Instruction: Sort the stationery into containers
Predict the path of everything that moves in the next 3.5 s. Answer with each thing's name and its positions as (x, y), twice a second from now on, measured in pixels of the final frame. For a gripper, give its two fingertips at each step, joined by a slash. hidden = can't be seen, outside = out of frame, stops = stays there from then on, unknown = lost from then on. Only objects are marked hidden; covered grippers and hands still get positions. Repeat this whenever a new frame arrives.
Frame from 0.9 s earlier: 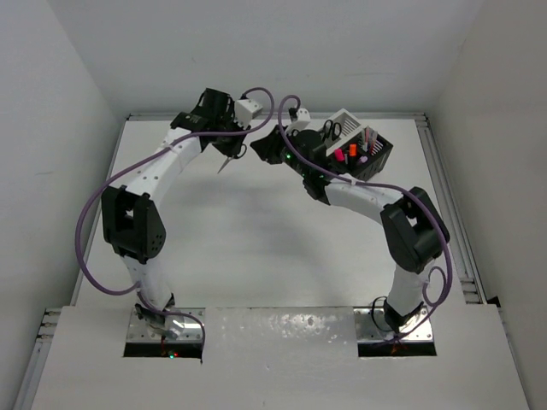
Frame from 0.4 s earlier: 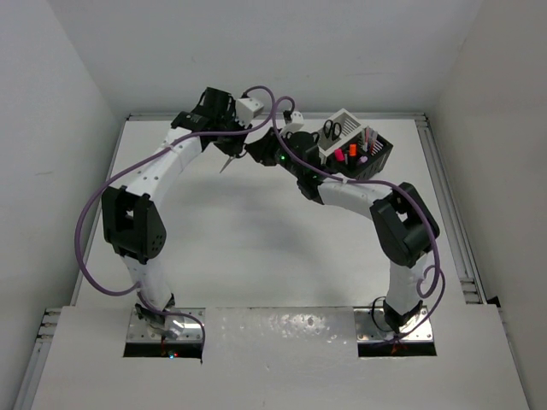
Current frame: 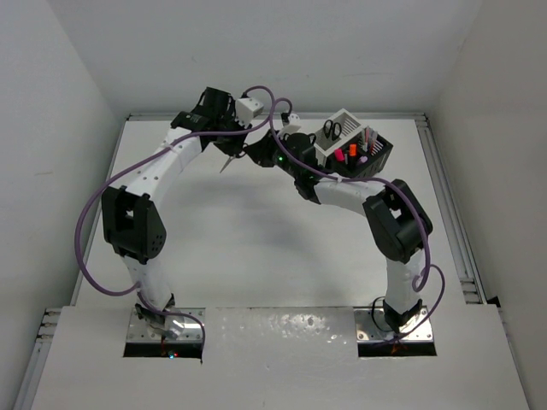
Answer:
black-handled scissors: (233, 156) (236, 157) (266, 153) (297, 146) (328, 139) stops
robot's left gripper: (239, 148)/(243, 151) (234, 144)/(244, 153) (218, 129)/(243, 150) (201, 139)/(227, 157) (199, 140)/(226, 158) (197, 140)/(224, 158) (171, 154)/(202, 164) (176, 161)/(206, 170)
robot's right gripper: (245, 148)/(247, 148) (246, 149)/(247, 149) (291, 132)/(291, 132) (341, 110)/(341, 110) (334, 133)/(338, 132) (348, 118)/(371, 119) (413, 210)/(436, 233) (411, 218)/(435, 240)

